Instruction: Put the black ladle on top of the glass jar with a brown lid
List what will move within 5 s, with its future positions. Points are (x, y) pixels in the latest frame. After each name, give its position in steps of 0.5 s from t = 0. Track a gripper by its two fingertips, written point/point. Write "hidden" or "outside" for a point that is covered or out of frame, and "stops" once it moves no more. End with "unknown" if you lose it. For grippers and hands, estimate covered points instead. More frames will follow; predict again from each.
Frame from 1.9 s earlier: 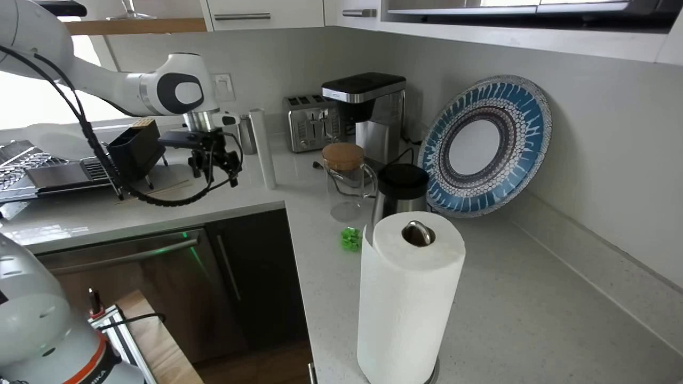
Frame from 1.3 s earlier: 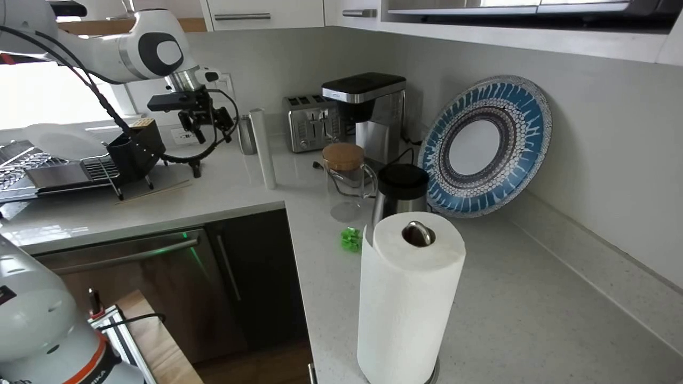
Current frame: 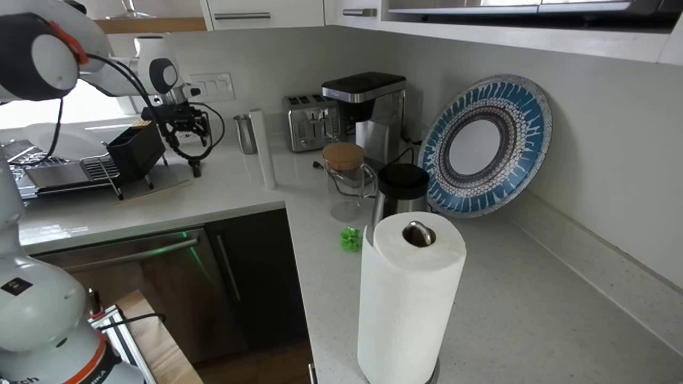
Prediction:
gripper: (206, 145)/(180, 147) (208, 147)/(183, 147) (208, 146)/(183, 147) (208, 146)/(183, 147) (204, 144)/(179, 144) (203, 145)/(178, 145) (203, 153)/(178, 153) (207, 162)/(184, 168) (208, 159)/(186, 166) (206, 160)/(184, 166) (203, 165)/(189, 168)

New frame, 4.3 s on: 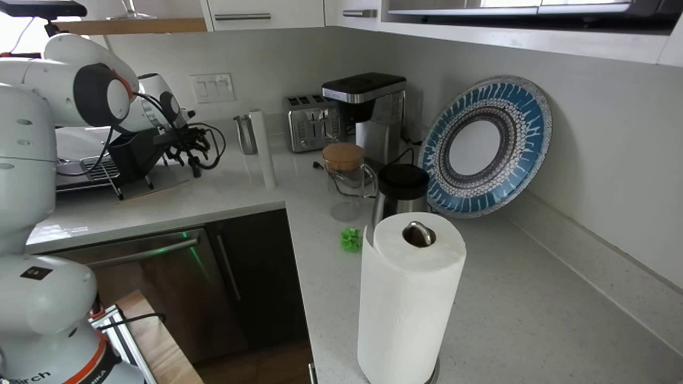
black ladle: (194, 165) (194, 165) (194, 165) (193, 160) (189, 147) (191, 151) (193, 154) (194, 161) (186, 183) (185, 202) (205, 205)
gripper: (207, 158)/(185, 164) (204, 163)/(186, 167) (204, 167)/(191, 170) (199, 164)/(193, 165) (197, 151)/(191, 152) (185, 160)/(178, 162) (191, 158)/(184, 160) (200, 167)/(194, 169) (173, 199)/(168, 200) (182, 205)/(177, 205) (199, 208)/(196, 208)

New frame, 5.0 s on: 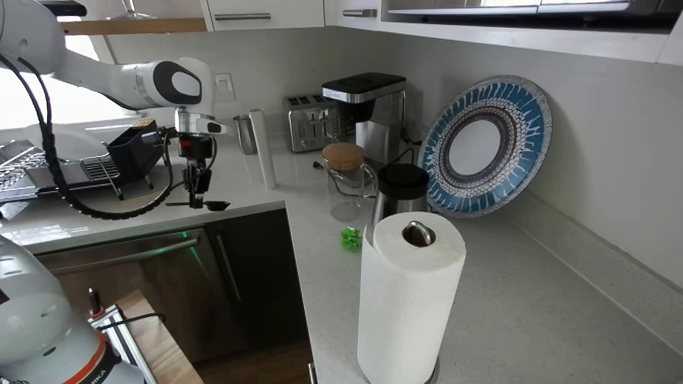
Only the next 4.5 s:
black ladle: (205, 205) (226, 195) (248, 180) (273, 157) (298, 134) (323, 132) (338, 134) (346, 137) (346, 141) (346, 145)
gripper: (199, 208)/(196, 208) (213, 203)/(212, 202) (248, 180)/(249, 177) (281, 146)/(281, 142) (292, 141)/(293, 137) (318, 139)/(318, 135) (332, 142)/(332, 138) (339, 144)/(340, 140) (339, 147)/(340, 143) (338, 150)/(340, 144)

